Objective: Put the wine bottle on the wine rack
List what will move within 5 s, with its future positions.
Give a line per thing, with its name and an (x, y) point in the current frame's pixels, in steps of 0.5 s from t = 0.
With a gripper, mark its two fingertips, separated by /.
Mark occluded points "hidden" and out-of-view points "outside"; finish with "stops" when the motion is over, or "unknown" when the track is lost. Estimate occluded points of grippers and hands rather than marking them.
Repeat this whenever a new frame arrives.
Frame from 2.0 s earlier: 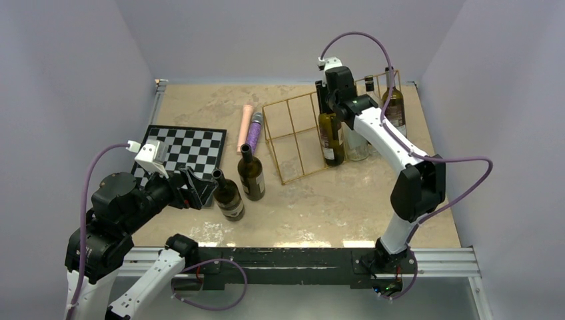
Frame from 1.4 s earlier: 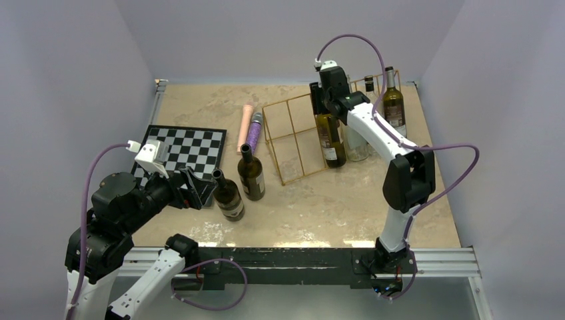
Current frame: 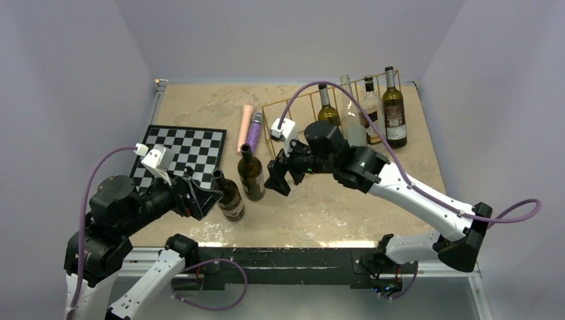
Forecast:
dark wine bottle with cream label: (251, 175) (251, 175) (250, 176) (249, 177) (256, 181) (277, 169) (303, 155) (315, 149) (312, 145) (309, 141) (307, 138)
robot's left gripper: (200, 180)/(222, 190) (197, 176)/(220, 186) (192, 178)/(216, 187) (190, 183)/(214, 190) (188, 188)/(212, 194) (186, 187)/(210, 194) (185, 187)/(210, 194) (185, 187)/(210, 194) (185, 189)/(209, 195) stops
robot's right gripper: (265, 183)/(278, 161) (242, 169)/(257, 152) (238, 160)/(250, 150) (241, 160)/(247, 154) (250, 162)/(256, 157) (269, 149)/(277, 144) (303, 128)/(311, 124) (308, 126)/(316, 123) (306, 119)/(313, 116) (299, 110)/(306, 108) (295, 106)/(302, 105)

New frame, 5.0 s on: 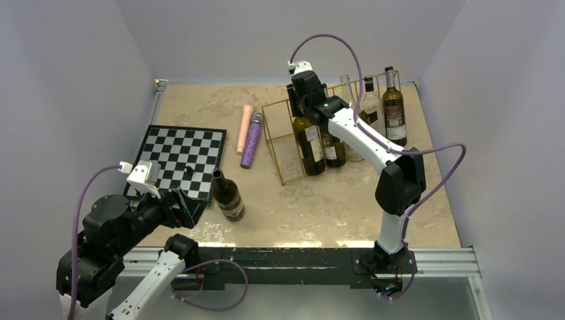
dark wine bottle with white label: (228, 197) (228, 197) (228, 197) (228, 197) (228, 197) (228, 196) (231, 193) (256, 178) (290, 156) stops
robot's left gripper: (182, 192)/(208, 197) (182, 193)/(208, 198) (182, 193)/(207, 199) (181, 190)/(205, 197) (173, 195)/(198, 204) stops
robot's right gripper: (295, 107)/(302, 105) (290, 115)/(306, 111) (286, 132)/(305, 120) (246, 197)/(250, 175) (219, 200)/(226, 177) (216, 187)/(223, 176) (219, 180)/(224, 174) (245, 161)/(251, 155) (284, 135)/(291, 131) (284, 133)/(291, 129) (281, 131)/(288, 128)

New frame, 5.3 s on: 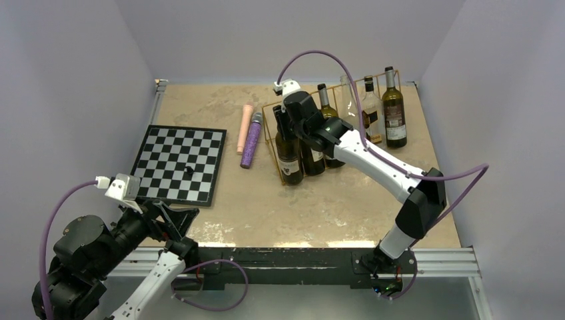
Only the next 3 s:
robot's left gripper: (172, 198)/(197, 206) (171, 200)/(197, 207) (171, 200)/(197, 207) (171, 200)/(196, 206) (172, 194)/(198, 197) (165, 192)/(192, 193) (159, 190)/(187, 192)
robot's right gripper: (280, 127)/(287, 124) (275, 120)/(282, 118) (271, 119)/(279, 116) (267, 123)/(287, 117) (313, 126)/(339, 120) (370, 152)/(399, 152) (374, 162)/(402, 159)

